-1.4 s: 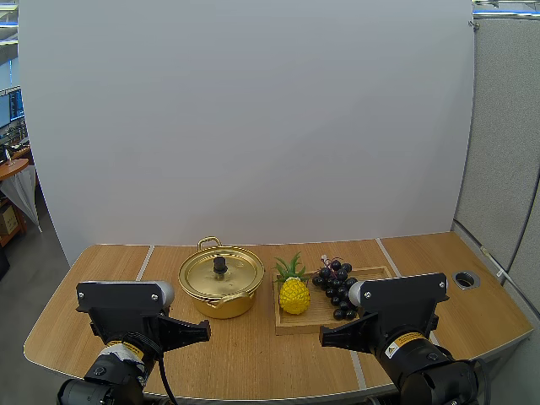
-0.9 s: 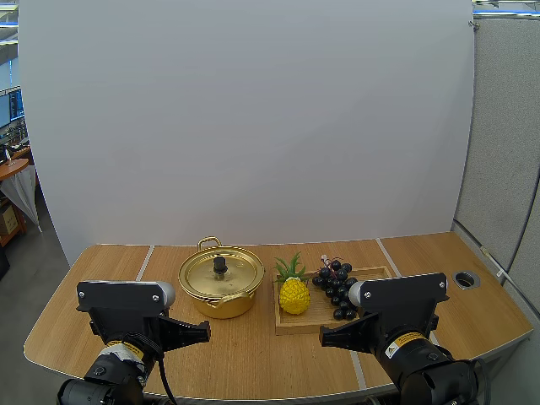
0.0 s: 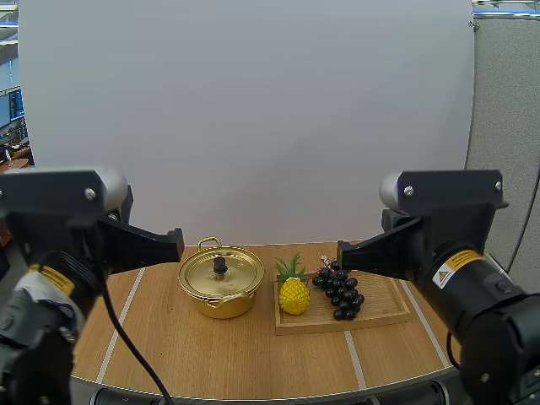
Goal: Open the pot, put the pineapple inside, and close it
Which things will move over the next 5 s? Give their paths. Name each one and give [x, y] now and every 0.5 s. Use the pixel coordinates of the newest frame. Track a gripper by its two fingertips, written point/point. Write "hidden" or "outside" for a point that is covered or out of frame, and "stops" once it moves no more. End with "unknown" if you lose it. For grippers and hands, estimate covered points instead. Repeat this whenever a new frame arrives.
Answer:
gold pot lid with black knob: [221, 272] [221, 272] [221, 272] [221, 272] [221, 272] [221, 272] [221, 272] [221, 272] [221, 270] [209, 191] hidden
robot's left gripper: [125, 190]/[125, 190] [129, 210]/[129, 210] [158, 228]/[158, 228] [146, 240]/[188, 240] [186, 239]/[221, 257] [201, 240]/[229, 253] [213, 245]/[238, 257] [215, 251]/[240, 263] [222, 257]/[231, 262] [218, 187]/[229, 191] outside
robot's right gripper: [389, 218]/[389, 218] [386, 225]/[386, 225] [362, 256]/[362, 256] [341, 263]/[375, 263] [333, 263]/[381, 264] [328, 262]/[376, 264] stops

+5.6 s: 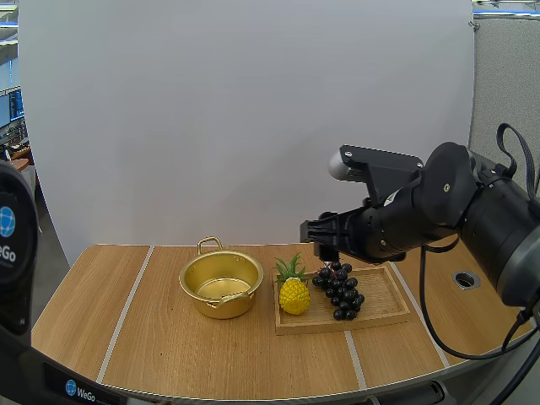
yellow toy pineapple: [294, 289] [294, 289] [294, 289] [294, 289] [294, 289] [294, 289] [294, 289] [294, 289] [270, 254] [248, 239] [239, 263]
robot's right gripper: [317, 249]/[364, 251] [283, 252]/[324, 256] [277, 271]/[316, 270] [277, 282]/[314, 282] [276, 289]/[312, 293] [275, 283]/[310, 290] [276, 292]/[311, 298] [279, 293]/[309, 298] [266, 238]/[297, 239] [208, 253]/[239, 245] [217, 280]/[244, 269]

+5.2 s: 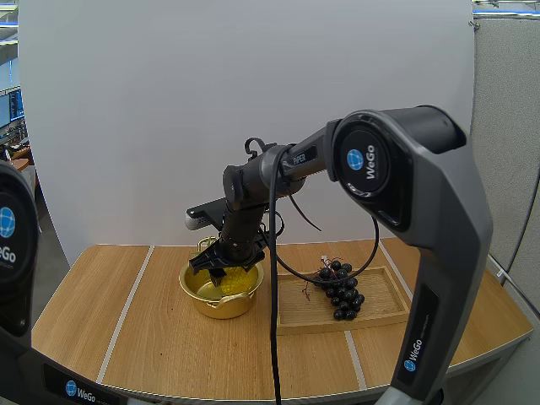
gold pot lid with black knob: hidden hidden hidden hidden hidden hidden hidden hidden hidden [193, 128] [201, 219]
yellow toy pineapple: [235, 273] [228, 281] [224, 287] stops
robot's left gripper: outside outside outside outside outside outside outside outside outside [198, 116]/[209, 122] [206, 211]/[215, 218]
robot's right gripper: [215, 282]/[242, 272] [215, 295]/[242, 284] [209, 302]/[240, 292] [204, 280]/[237, 269] [217, 213]/[257, 200] [267, 192]/[267, 191] [276, 181]/[276, 181] stops

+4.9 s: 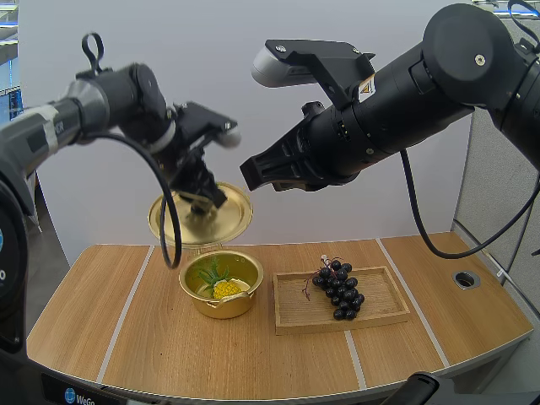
gold pot lid with black knob: [200, 215] [207, 236] [215, 257] [220, 270] stops
robot's left gripper: [204, 193]/[214, 200] [215, 232]/[224, 238] [221, 250]/[229, 256] [222, 256]/[230, 262] [223, 256]/[231, 262] [219, 254]/[239, 269] [203, 137]/[231, 160] outside/[184, 16] outside outside [62, 67]/[62, 67]
robot's right gripper: [277, 182]/[277, 182] [277, 182]/[277, 182] [277, 182]/[277, 182] [277, 182]/[277, 182] [277, 182]/[277, 182] [277, 182]/[277, 182] [277, 182]/[277, 182] [277, 182]/[277, 182] [282, 179]/[282, 179] [382, 109]/[382, 109] [462, 101]/[462, 101]

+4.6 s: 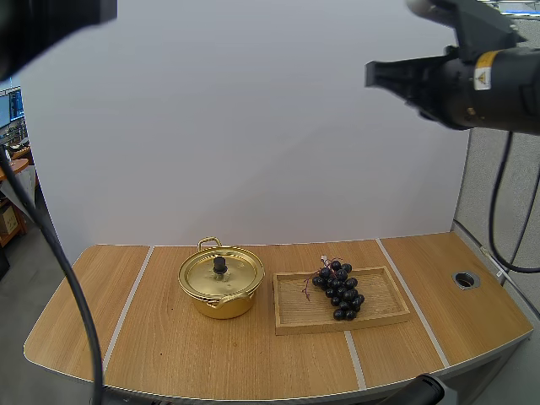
robot's left gripper: [73, 0]/[73, 0] [60, 74]/[61, 74] [116, 171]/[116, 171] [151, 242]/[151, 242] [158, 261]/[158, 261] [164, 295]/[164, 295] stops
robot's right gripper: [406, 97]/[406, 97] [466, 114]/[466, 114] [418, 188]/[418, 188] [382, 249]/[382, 249] [380, 286]/[380, 286] [378, 306]/[378, 306] [374, 311]/[374, 311] stops

